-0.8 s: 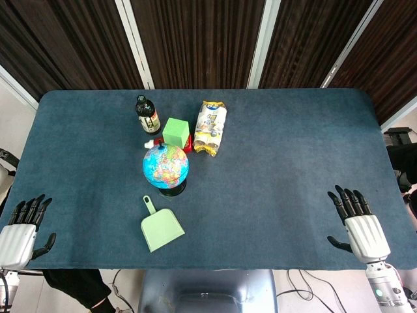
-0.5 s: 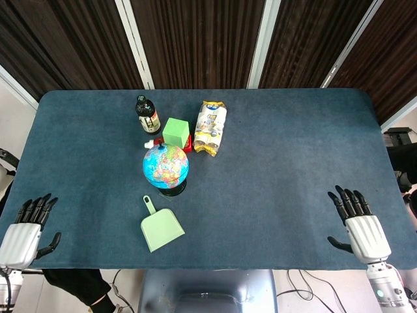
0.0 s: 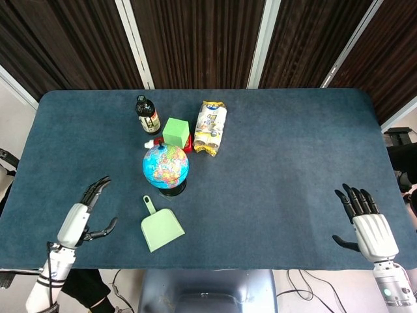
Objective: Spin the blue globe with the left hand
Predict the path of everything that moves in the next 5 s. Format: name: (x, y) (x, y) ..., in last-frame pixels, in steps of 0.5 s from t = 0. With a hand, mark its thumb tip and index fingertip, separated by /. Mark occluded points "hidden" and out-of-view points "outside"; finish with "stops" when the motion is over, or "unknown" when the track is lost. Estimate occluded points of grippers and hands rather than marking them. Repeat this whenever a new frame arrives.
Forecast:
left hand: (116, 218)/(111, 181) (143, 187)/(134, 149) (156, 173)/(145, 137) (157, 170)/(147, 134) (153, 168)/(140, 133) (148, 163)/(136, 129) (138, 161)/(124, 128) (142, 167)/(130, 131) (153, 168)/(144, 133) (156, 163)/(148, 131) (150, 159)/(143, 129)
right hand: (333, 236)/(336, 190) (330, 239)/(331, 192) (332, 238)/(333, 192) (335, 235)/(339, 188) (336, 235)/(340, 188) (337, 235)/(341, 188) (337, 236)/(341, 189) (336, 237)/(340, 190) (339, 237)/(343, 190) (342, 236)/(348, 189) (343, 236)/(349, 189)

